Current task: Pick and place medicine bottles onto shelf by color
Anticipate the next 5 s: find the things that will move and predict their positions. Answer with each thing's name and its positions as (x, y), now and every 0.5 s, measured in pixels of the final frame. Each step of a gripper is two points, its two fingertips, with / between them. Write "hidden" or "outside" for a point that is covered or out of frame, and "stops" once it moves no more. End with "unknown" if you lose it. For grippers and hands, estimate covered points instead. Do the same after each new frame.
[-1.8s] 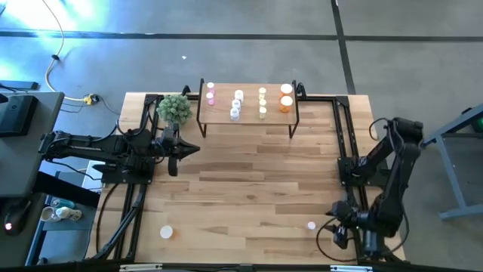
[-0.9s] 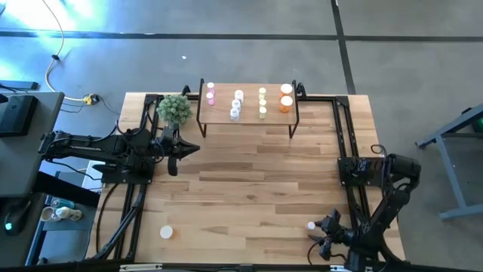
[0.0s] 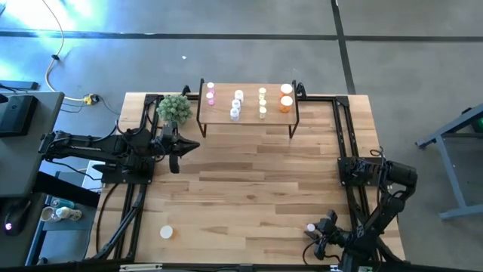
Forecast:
small pink medicine bottle: (309, 228) (290, 223) (271, 218) (248, 206) (235, 192) (229, 179) (223, 167) (223, 166) (223, 165) stops
robot's left gripper: (200, 145)/(200, 145) (200, 143)/(200, 147) (200, 147)/(200, 156) (200, 148)/(200, 157) (205, 156)/(203, 164) (216, 162)/(214, 171) (222, 162)/(221, 171) (226, 160)/(225, 169) stops
robot's right gripper: (304, 231)/(307, 225) (297, 231)/(299, 227) (273, 225)/(275, 221) (246, 215)/(248, 211) (227, 193)/(228, 189) (222, 181)/(223, 177) (221, 171)/(223, 167) (221, 170)/(222, 166) (221, 171)/(223, 167) (221, 171)/(223, 167) (224, 170)/(226, 163)

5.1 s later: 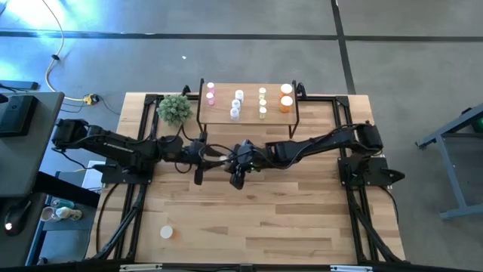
small pink medicine bottle: (223, 161) (212, 127) (207, 108) stops
robot's left gripper: (226, 158)/(226, 163) (211, 119)/(214, 124) (206, 103)/(210, 106) (208, 103)/(213, 106) (209, 103)/(213, 107) (207, 102)/(213, 107) (202, 96)/(211, 102) (201, 105)/(207, 113) (198, 118)/(202, 130) (197, 115)/(202, 131) (195, 158)/(190, 175)
robot's right gripper: (225, 170)/(228, 162) (233, 159)/(235, 151) (235, 150)/(238, 142) (235, 150)/(238, 142) (235, 151)/(239, 142) (236, 151)/(240, 143) (237, 151)/(240, 143) stops

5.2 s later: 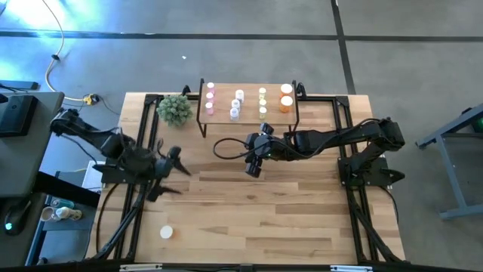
robot's left gripper: (191, 175)/(184, 191) (180, 194)/(171, 211) (168, 210)/(162, 227) (166, 222)/(161, 239) (168, 223)/(163, 240) (170, 222)/(166, 239) (172, 222)/(169, 236) (172, 225)/(170, 237) (173, 226)/(170, 237) (173, 225)/(170, 237) (177, 222)/(175, 234)
robot's right gripper: (241, 153)/(245, 144) (241, 153)/(245, 144) (242, 153)/(245, 144) (242, 153)/(245, 145) (242, 153)/(246, 145) (242, 153)/(245, 145) (242, 154)/(245, 146) (242, 156)/(245, 147) (243, 154)/(246, 146) (247, 154)/(250, 146) (253, 163)/(255, 155)

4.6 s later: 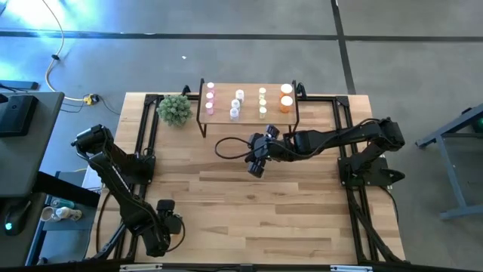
orange white-capped medicine bottle: hidden hidden hidden hidden hidden hidden (230, 189) (244, 185) (249, 187) stops
robot's left gripper: (173, 225)/(170, 237) (179, 221)/(176, 233) (190, 210)/(188, 221) (198, 199)/(196, 210) (204, 190)/(202, 201) (214, 186)/(212, 196) (233, 184)/(229, 195) (244, 181)/(241, 192) (252, 179)/(249, 191) stops
robot's right gripper: (247, 153)/(251, 145) (253, 167)/(256, 159) (260, 185)/(262, 177) (265, 202)/(265, 193) (267, 207)/(267, 192) (271, 202)/(272, 184) (268, 199)/(271, 181) (256, 196)/(258, 178) (254, 193)/(257, 175) (254, 192)/(255, 180) (254, 191)/(255, 181)

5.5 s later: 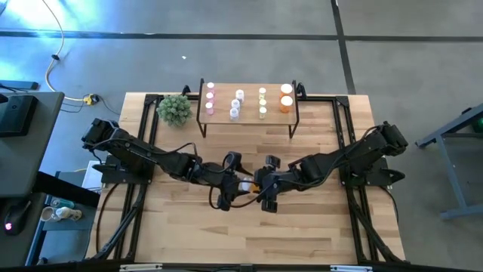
orange white-capped medicine bottle: (251, 185) (257, 181) (269, 161) (291, 141) (301, 138) (297, 137) (289, 135) (285, 127) (283, 119) (282, 115) (281, 115)
robot's left gripper: (254, 177)/(250, 192) (252, 175)/(249, 191) (245, 166)/(243, 181) (240, 165)/(237, 181) (242, 152)/(242, 168) (240, 145)/(240, 161) (232, 138)/(232, 153) (229, 142)/(229, 157) stops
robot's right gripper: (254, 191)/(255, 181) (258, 188)/(260, 178) (269, 169)/(272, 159) (292, 138)/(297, 129) (299, 142)/(307, 135) (290, 141)/(298, 136) (281, 136)/(289, 133) (277, 127)/(286, 125) (276, 119)/(285, 118) (275, 116)/(283, 115) (273, 116)/(283, 115)

